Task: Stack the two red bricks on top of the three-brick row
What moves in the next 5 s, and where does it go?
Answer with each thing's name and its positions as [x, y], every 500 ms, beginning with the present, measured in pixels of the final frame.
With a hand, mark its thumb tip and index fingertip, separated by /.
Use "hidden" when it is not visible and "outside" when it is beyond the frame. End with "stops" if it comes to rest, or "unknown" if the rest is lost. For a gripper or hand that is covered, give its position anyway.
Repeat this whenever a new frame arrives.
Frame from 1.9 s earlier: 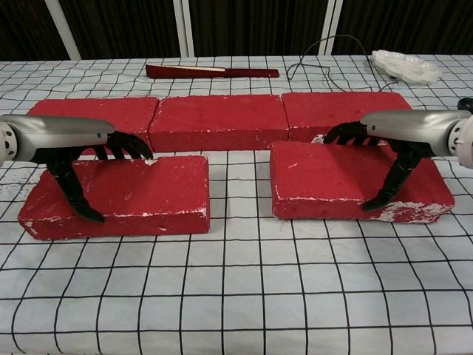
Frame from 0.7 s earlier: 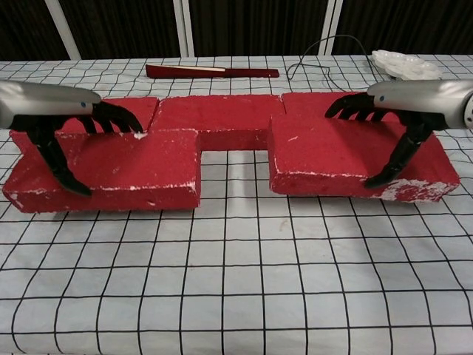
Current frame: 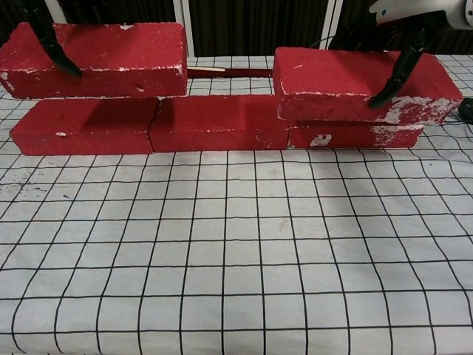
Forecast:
red brick with small chips: [94, 61] [127, 76] [136, 87] [141, 93] [144, 96] [145, 96] [148, 97] [149, 98] stops
red brick with scuffed corner: [364, 86] [314, 87] [303, 92] [301, 92] [297, 95] [297, 95] [297, 95] [296, 97] stops
left robot hand: [80, 74]/[129, 24] [115, 88]/[156, 47] [124, 97]/[161, 56] [129, 103]/[166, 63] [132, 105]/[169, 67] [135, 106]/[172, 67] [137, 107]/[174, 68] [139, 108]/[176, 70] stops
right robot hand: [370, 104]/[330, 49] [318, 101]/[290, 55] [305, 107]/[278, 61] [302, 108]/[276, 63] [299, 109]/[272, 64] [299, 110]/[271, 65] [298, 110]/[271, 66] [298, 112]/[270, 67] stops

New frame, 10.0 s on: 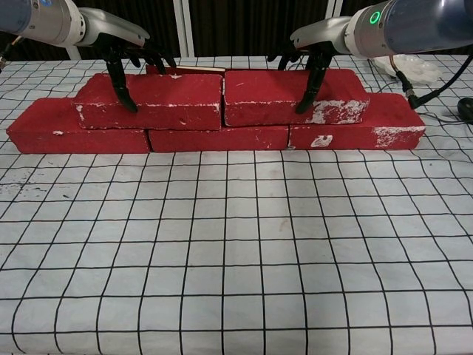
left robot hand: [136, 111]/[175, 67] [136, 109]/[175, 64] [137, 109]/[175, 64] [136, 107]/[173, 61] [135, 104]/[171, 56] [93, 76]/[126, 24] outside outside outside outside [0, 166]/[9, 128]
right robot hand: [297, 112]/[268, 60] [296, 112]/[267, 59] [296, 110]/[267, 57] [294, 108]/[266, 54] [294, 102]/[266, 47] [322, 67]/[302, 12] [413, 60]/[429, 1] [461, 60]/[470, 12] outside outside outside

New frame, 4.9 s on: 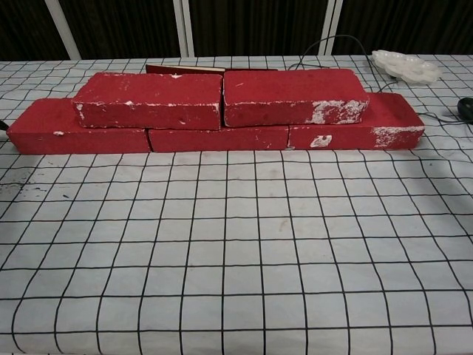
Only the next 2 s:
red brick with small chips: [149, 101] [149, 101] [155, 100] stops
red brick with white spot: [83, 125] [83, 125] [90, 124] stops
left robot hand: [0, 166]/[8, 129] [0, 164]/[15, 124] [0, 162]/[23, 122] [0, 161]/[25, 122] outside

